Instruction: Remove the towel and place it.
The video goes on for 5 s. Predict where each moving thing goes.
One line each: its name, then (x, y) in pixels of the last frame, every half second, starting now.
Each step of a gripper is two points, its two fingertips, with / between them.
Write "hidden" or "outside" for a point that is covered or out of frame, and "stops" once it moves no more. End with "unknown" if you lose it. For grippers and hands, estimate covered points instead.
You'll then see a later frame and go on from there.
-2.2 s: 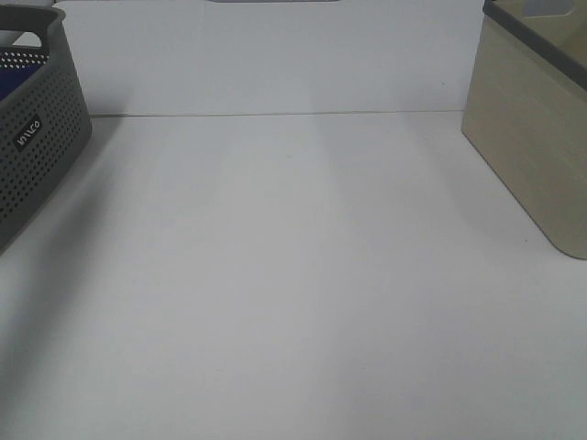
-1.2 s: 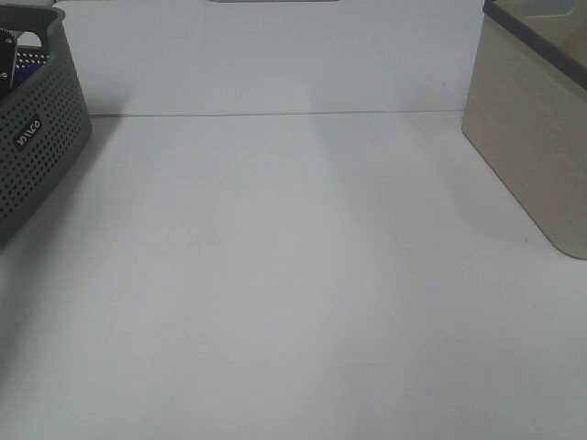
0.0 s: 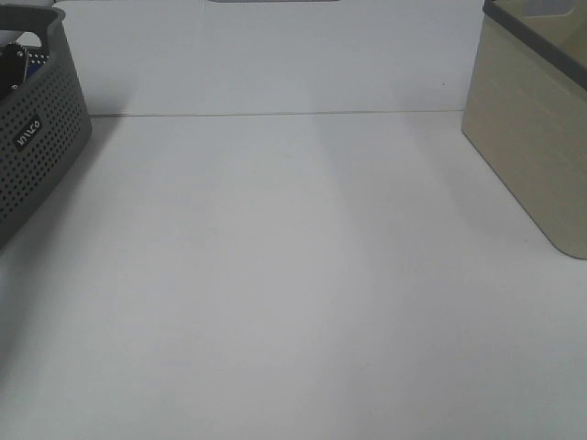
blue towel: (15, 81) (15, 81) (14, 80) (12, 73) (23, 52) (83, 45) (109, 52) (134, 62) (153, 70) (161, 75) (162, 81)
right gripper: outside outside outside outside outside (567, 246)/(585, 197) (454, 168)/(476, 122) (355, 106)/(371, 72) (255, 118)/(270, 86) (211, 140)/(222, 114) (221, 140)/(225, 130)

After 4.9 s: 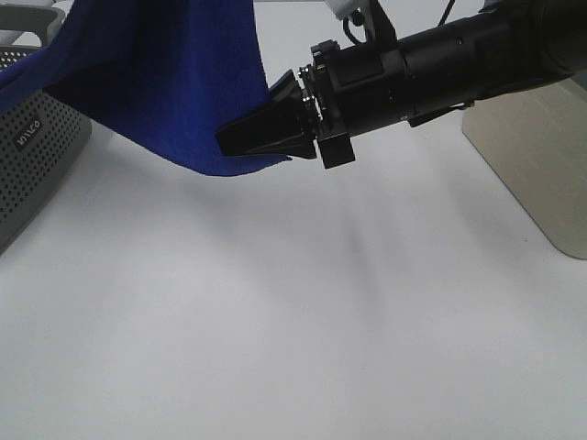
blue towel: (161, 81) (168, 81) (175, 59) (174, 55) (240, 85) (282, 86) (271, 89) (256, 77) (253, 63) (253, 69) (284, 71)
right gripper: (218, 141)/(223, 130) (235, 132)/(238, 125) (299, 59)/(301, 53) outside outside outside outside outside outside outside outside

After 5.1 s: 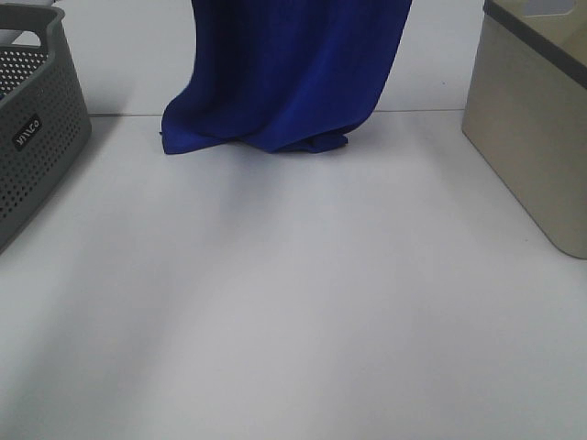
blue towel: (288, 71) (284, 76) (261, 84) (257, 107) (272, 186) (277, 262) (276, 306) (271, 319) stops
left gripper: outside outside outside outside (40, 180)/(49, 163) (21, 303)/(29, 288) outside outside outside outside outside
right gripper: outside outside outside outside (502, 149)/(509, 162) (524, 304)/(532, 320) outside outside outside outside outside

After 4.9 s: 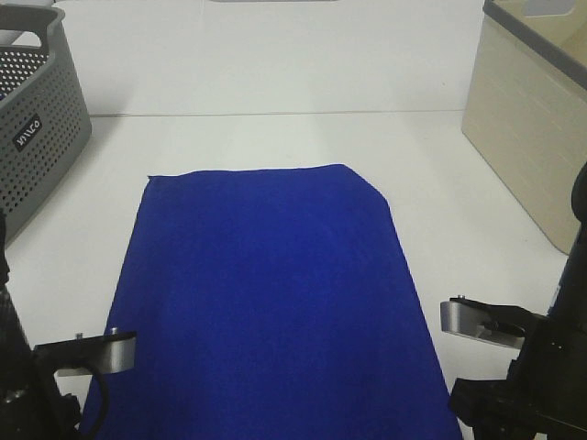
blue towel: (269, 317) (269, 317) (269, 317) (269, 317) (269, 317) (269, 317) (269, 317) (269, 317) (269, 317) (272, 318) (280, 306)
left gripper: outside outside (61, 240)/(115, 247) (80, 216)/(130, 220) (106, 183)/(151, 183) (113, 196)/(155, 192) (118, 194)/(160, 190) (142, 192)/(184, 189) (170, 190)/(209, 189) (201, 191)/(218, 192) (204, 165)/(208, 165)
right gripper: outside (445, 408)/(497, 411) (430, 241)/(474, 250) (409, 166)/(451, 174) (387, 137)/(429, 143) (381, 161)/(421, 166) (376, 172)/(414, 178) (350, 175)/(387, 180) (327, 180)/(362, 182) (337, 191)/(352, 188) (343, 163)/(347, 162)

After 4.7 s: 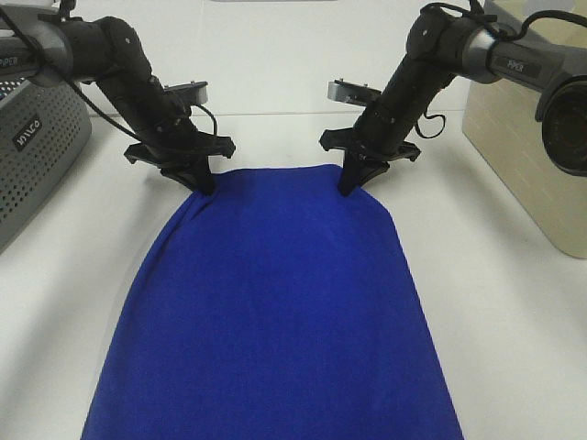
blue towel: (272, 317) (286, 296) (286, 284) (285, 279) (283, 284) (283, 289) (283, 291) stops
left gripper: (206, 192)/(211, 192) (201, 141)/(206, 141) (206, 109)/(211, 108) (210, 94)/(215, 92) (212, 111)/(216, 109) (213, 123)/(218, 122) (213, 122)/(218, 120) (210, 114)/(216, 112) (205, 102)/(212, 101) (198, 94)/(208, 93) (170, 81)/(196, 84)
right gripper: (343, 193)/(348, 192) (342, 137)/(347, 136) (342, 108)/(346, 107) (341, 93)/(345, 92) (339, 99)/(344, 98) (339, 106)/(344, 105) (338, 112)/(347, 112) (335, 104)/(353, 104) (339, 87)/(363, 82) (342, 83)/(371, 75) (350, 83)/(387, 75)

